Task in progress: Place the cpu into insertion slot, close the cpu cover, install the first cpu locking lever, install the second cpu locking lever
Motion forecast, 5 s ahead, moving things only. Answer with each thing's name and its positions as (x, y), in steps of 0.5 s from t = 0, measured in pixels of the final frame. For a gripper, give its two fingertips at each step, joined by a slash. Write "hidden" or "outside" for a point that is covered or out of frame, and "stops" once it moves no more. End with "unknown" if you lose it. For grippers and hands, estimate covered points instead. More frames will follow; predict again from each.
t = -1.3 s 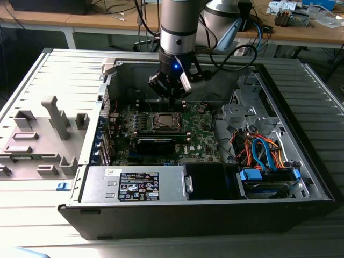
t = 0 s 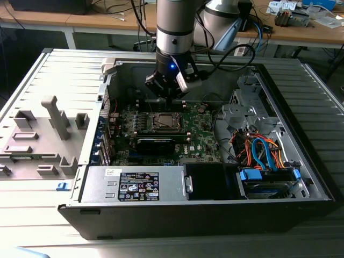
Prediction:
gripper: (168, 108)/(168, 108) (167, 108)/(167, 108) (167, 108)/(167, 108) (167, 107)/(166, 107) (166, 107)/(166, 107) (165, 107)/(165, 107) (164, 107)/(164, 107) (163, 107)/(163, 107) (162, 107)/(161, 107) stops

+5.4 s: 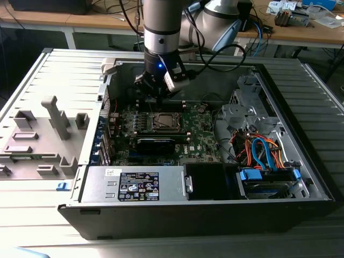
gripper: (159, 107)/(159, 107) (158, 107)/(158, 107) (158, 107)/(158, 107) (157, 107)/(157, 107) (157, 107)/(157, 107) (157, 106)/(156, 106) (155, 106)/(155, 106) (153, 106)/(153, 106) stops

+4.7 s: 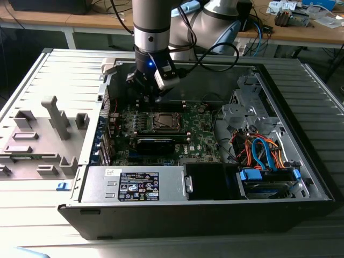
gripper: (152, 106)/(152, 106) (152, 106)/(152, 106) (152, 106)/(152, 106) (150, 106)/(150, 106) (148, 106)/(148, 106) (146, 106)/(146, 106) (145, 106)/(145, 106) (143, 106)/(143, 106) (143, 106)/(142, 106) stops

